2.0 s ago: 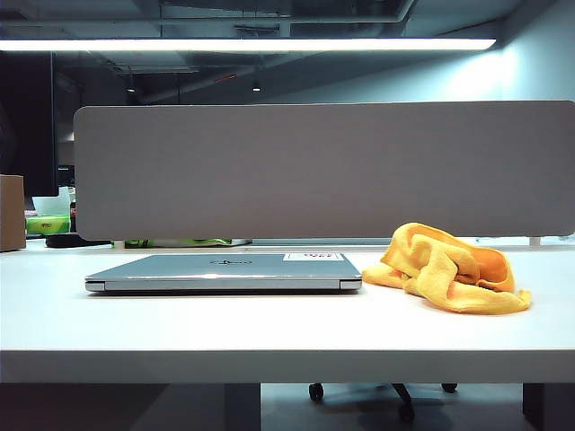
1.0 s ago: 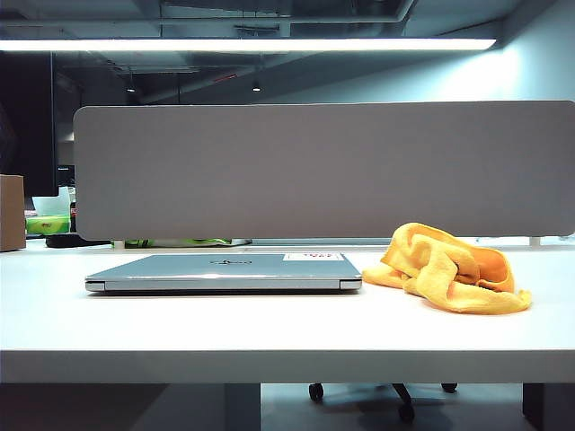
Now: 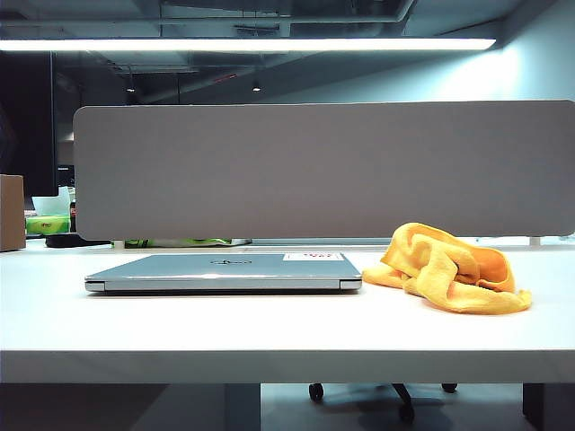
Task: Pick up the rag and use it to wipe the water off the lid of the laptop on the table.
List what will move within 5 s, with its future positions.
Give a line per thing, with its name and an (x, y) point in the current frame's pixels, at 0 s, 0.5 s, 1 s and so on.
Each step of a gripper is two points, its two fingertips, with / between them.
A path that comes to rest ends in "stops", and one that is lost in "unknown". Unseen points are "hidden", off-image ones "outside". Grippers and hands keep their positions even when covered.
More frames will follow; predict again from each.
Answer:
yellow rag: (447, 272) (447, 272) (447, 272) (447, 272) (414, 235) (342, 157) (250, 207) (229, 244) (278, 245) (278, 242) (270, 240)
robot's right gripper: outside outside (453, 64)/(495, 73) (416, 219)/(461, 219) (445, 266)/(448, 265) (351, 101)/(352, 101) (253, 167)/(254, 167) (213, 255)/(214, 255) (285, 256)/(286, 256) (238, 256)/(240, 256) (244, 251)/(245, 251)

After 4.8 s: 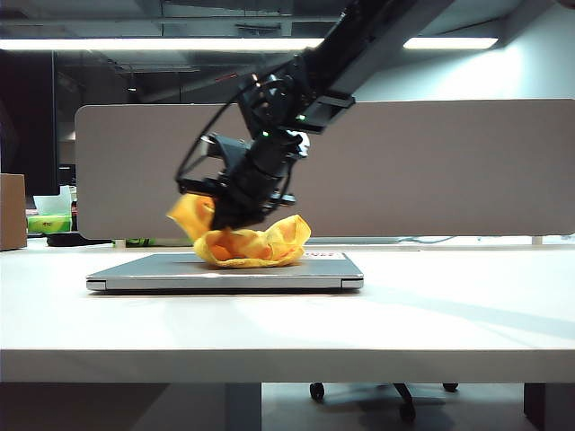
yellow rag: (243, 238) (317, 244) (397, 199) (473, 176) (480, 236) (470, 268) stops
robot's right gripper: (210, 232)/(211, 233) (313, 255)/(314, 254) (366, 147)/(367, 146) (463, 84)/(473, 82) (452, 34)/(500, 30) outside outside outside outside outside outside

